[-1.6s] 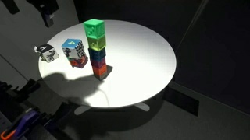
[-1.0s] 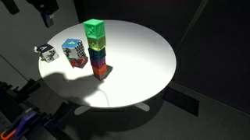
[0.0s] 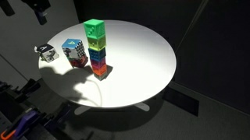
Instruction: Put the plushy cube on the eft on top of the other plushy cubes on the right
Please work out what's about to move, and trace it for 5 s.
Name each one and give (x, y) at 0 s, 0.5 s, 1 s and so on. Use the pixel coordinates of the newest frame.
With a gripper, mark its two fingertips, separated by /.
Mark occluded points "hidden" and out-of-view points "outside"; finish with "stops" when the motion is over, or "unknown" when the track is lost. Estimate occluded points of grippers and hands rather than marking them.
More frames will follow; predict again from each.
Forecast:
gripper: (42, 25)/(12, 16) (38, 28)/(13, 23) (35, 26)/(15, 22) (33, 35)/(16, 31) (37, 39)/(23, 34) (42, 42)/(29, 37) (45, 43)/(32, 39) (46, 43)/(33, 39) (45, 44)/(33, 40) (43, 45)/(31, 41) (44, 45)/(32, 42)

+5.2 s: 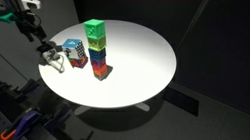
black and white plush cube: (48, 53) (48, 53) (48, 53) (48, 53) (48, 53) (49, 54) (50, 53) (50, 52) (50, 49) (51, 43) (51, 38)
gripper: (44, 45)/(33, 42) (47, 47)/(36, 44) (49, 47)/(39, 44) (50, 48)/(40, 45) (51, 48)/(41, 46) (52, 50)/(41, 47) (52, 52)/(44, 50) (52, 51)/(48, 51) (50, 46)/(48, 46) (51, 40)/(49, 40) (50, 34)/(48, 34)

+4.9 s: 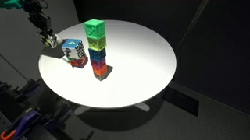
black and white plush cube: (51, 39) (50, 34) (49, 32) (49, 31) (55, 34) (61, 34) (65, 34) (68, 36) (67, 37) stops
gripper: (50, 35)/(48, 35) (49, 30)/(47, 30) (47, 25)/(45, 25) (48, 26)/(46, 26) (55, 28)/(52, 28) (60, 29)/(57, 29) (64, 28)/(62, 29) (67, 30)/(65, 30) (67, 32)/(64, 33) (70, 31)/(61, 33) (70, 30)/(54, 34)

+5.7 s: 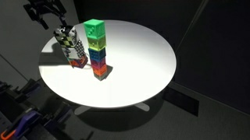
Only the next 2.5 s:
gripper: (65, 26)/(49, 29) (55, 24)/(38, 24) (45, 21)/(30, 18) (33, 18)/(23, 13) (23, 15)/(16, 11) (16, 13)/(9, 11)

